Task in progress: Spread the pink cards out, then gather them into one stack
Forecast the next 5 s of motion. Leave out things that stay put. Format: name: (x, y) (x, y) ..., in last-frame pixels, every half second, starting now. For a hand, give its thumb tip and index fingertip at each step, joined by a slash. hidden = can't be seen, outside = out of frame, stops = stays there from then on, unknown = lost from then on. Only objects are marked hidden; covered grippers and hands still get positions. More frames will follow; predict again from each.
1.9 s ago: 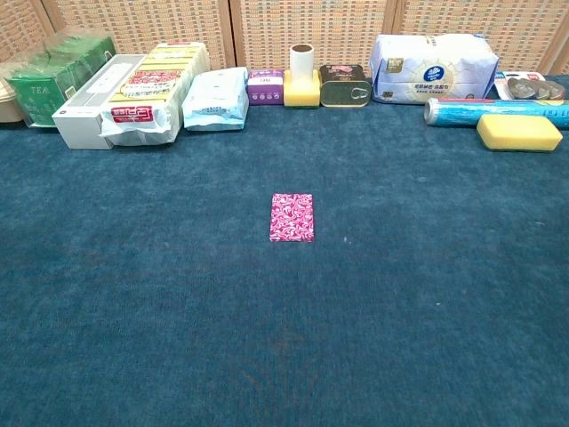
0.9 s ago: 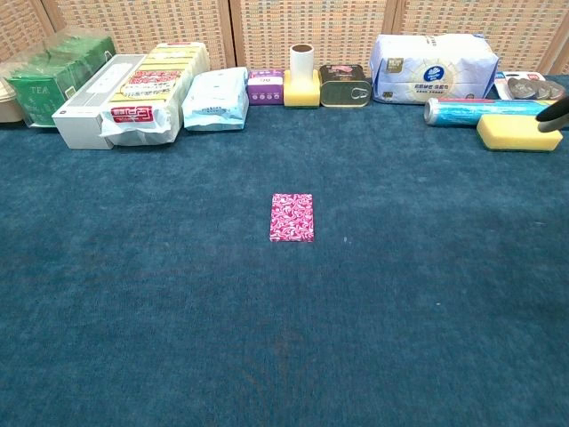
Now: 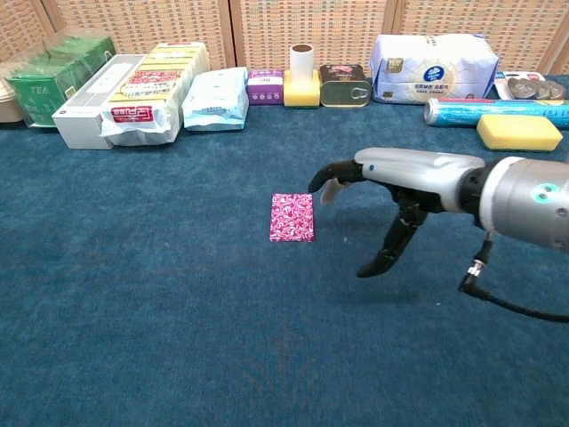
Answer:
pink patterned card: (292, 217) (292, 217) (293, 219) (333, 215) (348, 214) (349, 214) (356, 210) (390, 199) (408, 194) stops
pink patterned card: (292, 218) (292, 218) (293, 219) (302, 219) (304, 219) (304, 219) (304, 219) (304, 219) (304, 219) (304, 220) (324, 224)
five-fingered robot hand: (357, 275)/(309, 190) (302, 276)/(273, 200) (304, 294)/(272, 220) (362, 288)/(321, 215) (406, 270)/(362, 198) (382, 270)/(339, 196) (384, 274)/(343, 203) (413, 263)/(375, 196) (376, 265)/(339, 195) (331, 287)/(294, 213) (350, 303)/(310, 231)

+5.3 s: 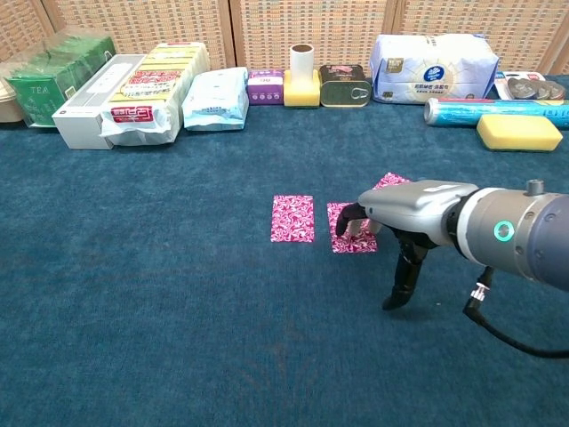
pink patterned card: (351, 227) (379, 235) (386, 238) (386, 238) (386, 238) (387, 238) (394, 233) (415, 224) (426, 222) stops
five-fingered robot hand: (383, 308)/(338, 236) (420, 317)/(367, 243) (422, 317)/(363, 240) (397, 338)/(342, 260) (436, 328)/(382, 252) (435, 331)/(379, 254) (428, 336)/(374, 260) (456, 314)/(404, 241) (452, 275)/(417, 213) (420, 282)/(389, 214) (423, 277)/(391, 209)

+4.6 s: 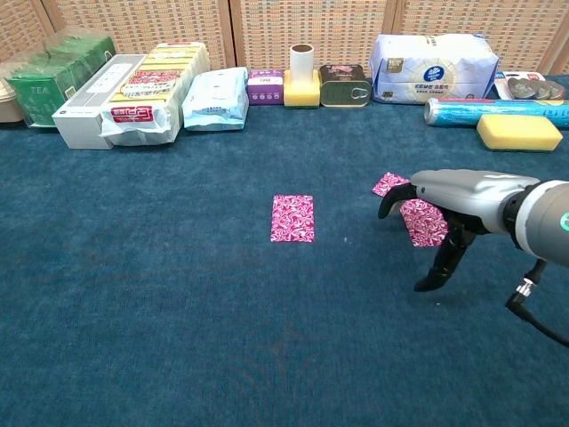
pink patterned card: (426, 222) (426, 222) (426, 221) (415, 233) (409, 245) (406, 252) stops
five-fingered robot hand: (414, 289)/(380, 218) (425, 274)/(394, 207) (440, 271)/(410, 207) (435, 288)/(401, 221) (418, 274)/(387, 205) (402, 255)/(383, 189) (397, 237)/(395, 179) (405, 212)/(411, 161) (394, 208)/(406, 164) (400, 210)/(412, 168) (401, 211)/(415, 172)

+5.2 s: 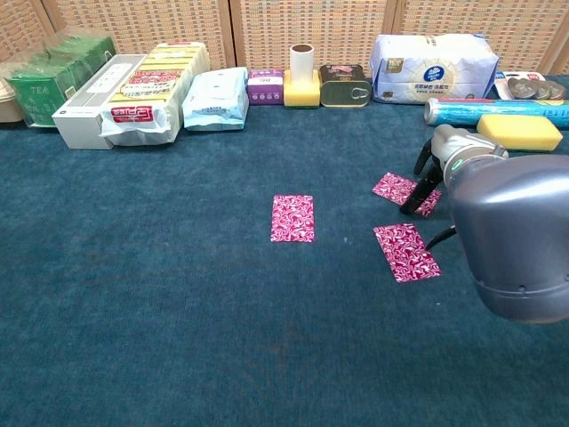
pink patterned card: (407, 194) (406, 193) (407, 187) (402, 207) (394, 231) (393, 256) (399, 257) (390, 238) (398, 230) (403, 238) (399, 249)
five-fingered robot hand: (401, 211)/(416, 173) (402, 209)/(415, 180) (406, 203)/(416, 174) (404, 223)/(412, 193) (401, 251)/(402, 216) (408, 275)/(393, 237) (424, 270)/(393, 236) (413, 247)/(380, 219) (421, 237)/(387, 213) (427, 243)/(384, 223) (425, 241)/(369, 223)

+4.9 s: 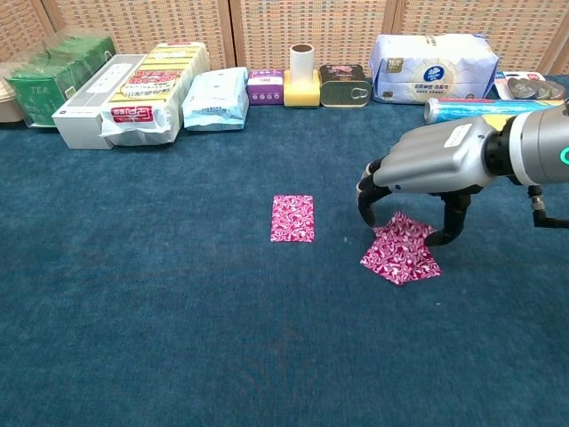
pink patterned card: (399, 247) (398, 254) (398, 254) (398, 254) (398, 254) (399, 255) (404, 255) (417, 253) (439, 244) (443, 240) (455, 234)
pink patterned card: (406, 252) (406, 252) (406, 252) (406, 252) (406, 252) (407, 252) (409, 251) (417, 249) (429, 243) (433, 241) (450, 234)
five-fingered robot hand: (425, 242)/(372, 225) (422, 241)/(358, 217) (410, 263)/(340, 218) (396, 294)/(334, 237) (374, 301)/(321, 243) (378, 303)/(329, 247) (401, 310)/(350, 254) (426, 315)/(373, 259) (456, 319)/(397, 262) (466, 320)/(409, 264) (497, 310)/(442, 257)

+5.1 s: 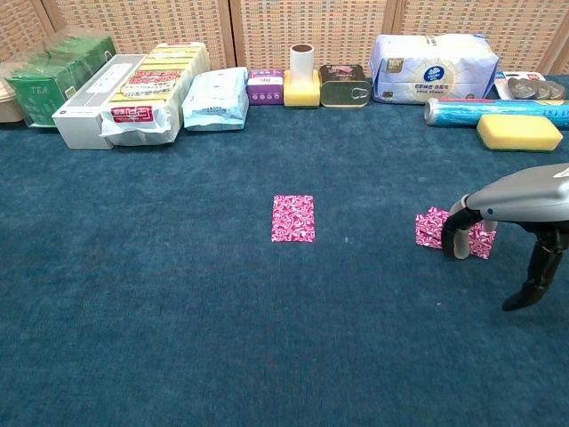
pink patterned card: (293, 218) (293, 218) (293, 218) (293, 218) (293, 218) (293, 218) (301, 217) (312, 215) (312, 215) (320, 217) (341, 222)
five-fingered robot hand: (503, 308)/(448, 256) (466, 294)/(422, 241) (390, 268)/(361, 219) (312, 239)/(301, 196) (276, 231)/(274, 188) (271, 238)/(272, 198) (291, 245)/(291, 207) (327, 240)/(325, 202) (310, 237)/(310, 197) (321, 245)/(319, 203) (353, 258)/(346, 214)

